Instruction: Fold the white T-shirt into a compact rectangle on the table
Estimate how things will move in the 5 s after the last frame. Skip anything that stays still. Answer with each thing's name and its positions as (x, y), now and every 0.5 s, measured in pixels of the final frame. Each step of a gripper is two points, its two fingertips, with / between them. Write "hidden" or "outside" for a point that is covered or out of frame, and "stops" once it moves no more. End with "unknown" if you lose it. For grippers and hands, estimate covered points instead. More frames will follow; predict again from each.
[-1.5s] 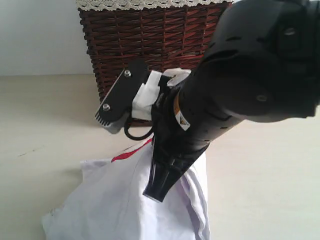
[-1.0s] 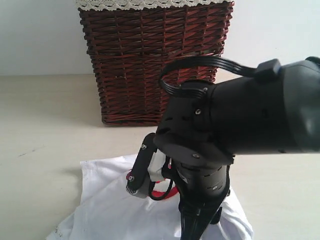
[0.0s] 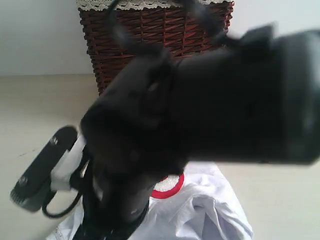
white T-shirt with red lettering: (153, 201) (153, 200) (153, 199) (151, 198) (141, 193) (138, 191) (138, 191) (138, 191) (138, 191) (138, 191) (132, 195)
robot's right gripper: outside/(120, 205) (92, 187)/(109, 165) (99, 192)/(111, 169) (104, 161)/(104, 161) (93, 152)/(105, 137) (124, 133)/(124, 132) (119, 191)/(119, 191) outside/(130, 221) outside/(128, 228) outside/(126, 230) (62, 216)/(66, 210)

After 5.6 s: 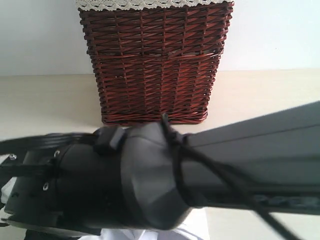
white T-shirt with red lettering: (125, 199) (122, 199) (121, 199) (120, 199) (120, 199) (120, 199) (120, 199) (120, 199) (116, 194) (111, 189) (112, 192)
robot's right gripper: (54, 239)/(76, 210) outside/(117, 197) (122, 204)/(123, 199) (102, 215)/(103, 210) outside/(130, 231) (47, 224)/(61, 192) (82, 151)/(82, 151) (78, 202)/(96, 183) (86, 169)/(86, 168) (83, 158)/(86, 155) (74, 166)/(89, 149)

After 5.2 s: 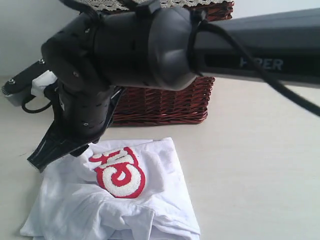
robot's right gripper: (71, 151)/(88, 135) (98, 226)/(98, 226) (90, 207)/(90, 206) (148, 229)/(148, 229) (140, 196)/(140, 195) (189, 151)/(189, 151) (243, 179)/(243, 178) outside outside outside outside

